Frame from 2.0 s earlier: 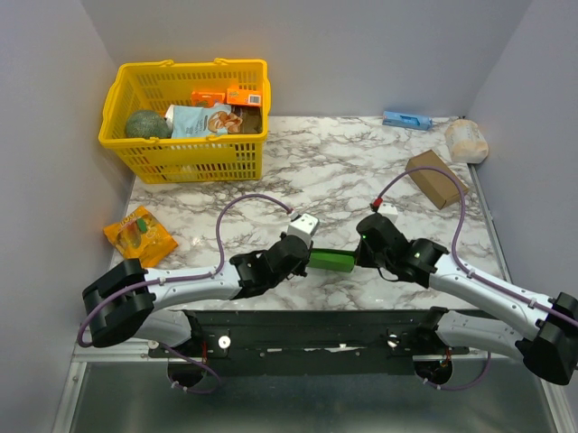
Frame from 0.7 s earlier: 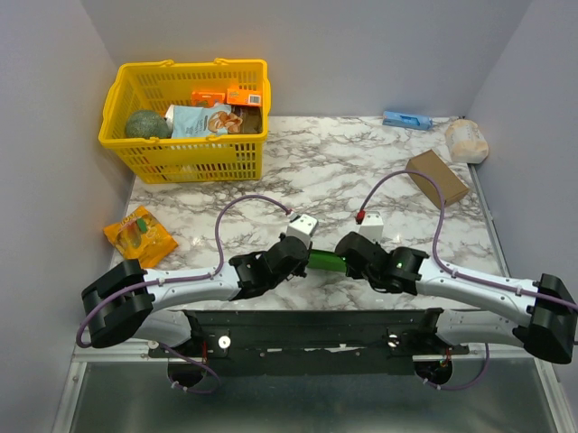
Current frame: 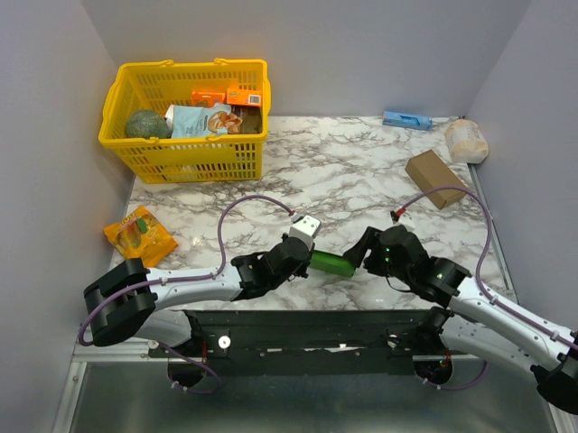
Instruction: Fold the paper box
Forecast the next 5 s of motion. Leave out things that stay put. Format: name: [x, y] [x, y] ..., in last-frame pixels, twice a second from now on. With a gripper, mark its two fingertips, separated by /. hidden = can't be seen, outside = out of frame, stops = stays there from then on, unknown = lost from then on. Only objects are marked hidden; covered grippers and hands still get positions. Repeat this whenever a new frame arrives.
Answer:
robot's left gripper: [310, 256]/[310, 256] [310, 256]/[310, 256] [310, 256]/[310, 256] [310, 256]/[310, 256] [310, 256]/[310, 256] [310, 256]/[310, 256] [308, 257]/[310, 258] [293, 272]/[306, 282] [282, 238]/[299, 242] [302, 240]/[313, 241] [309, 239]/[316, 239]

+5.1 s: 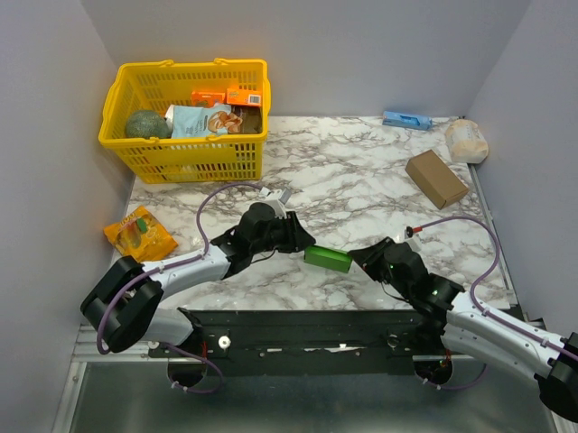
robot's right gripper: [351, 254]/[354, 257] [351, 254]/[354, 257] [351, 254]/[354, 257] [352, 254]/[355, 257] [357, 255]/[365, 263] [358, 256]/[366, 266] [356, 253]/[364, 262] [351, 257]/[353, 259] [351, 258]/[351, 258] [351, 260]/[351, 260] [351, 260]/[354, 262]

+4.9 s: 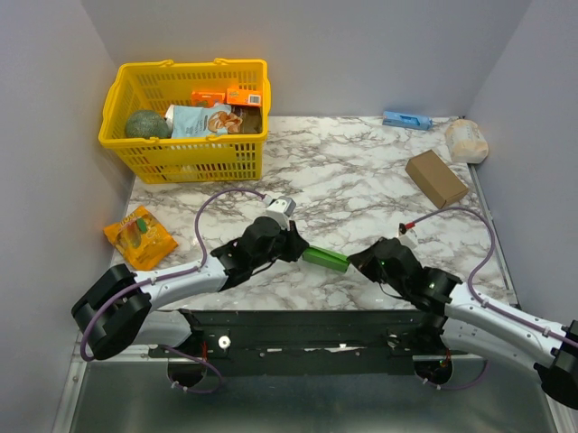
robot's left gripper: [306, 244]/[308, 244] [307, 242]/[309, 242] [297, 246]/[307, 250] [293, 231]/[307, 237] [300, 239]/[306, 243] [302, 241]/[306, 244] [304, 242]/[305, 243] stops

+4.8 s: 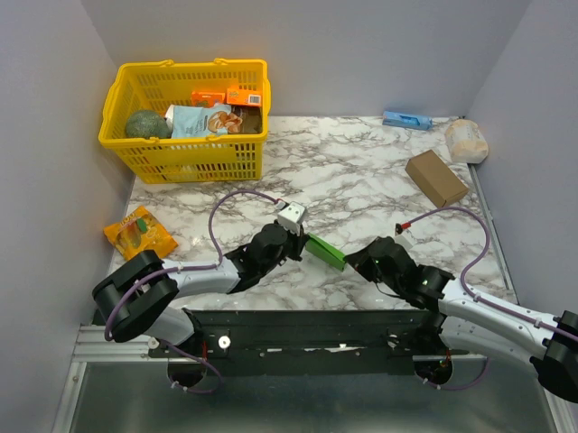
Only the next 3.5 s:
green paper box: [325, 252] [323, 253] [322, 254] [322, 254] [322, 254] [322, 254] [337, 250] [340, 249]
robot's left gripper: [308, 239]/[308, 239] [300, 242]/[308, 247] [286, 243]/[303, 252] [296, 233]/[314, 239] [296, 240]/[310, 243] [303, 240]/[311, 241] [304, 251]/[308, 252] [300, 244]/[314, 249]
robot's right gripper: [347, 260]/[349, 262] [345, 263]/[347, 265] [345, 265]/[347, 267] [345, 265]/[347, 267] [345, 265]/[347, 267] [345, 265]/[347, 267] [362, 284]/[364, 286] [353, 263]/[373, 266]

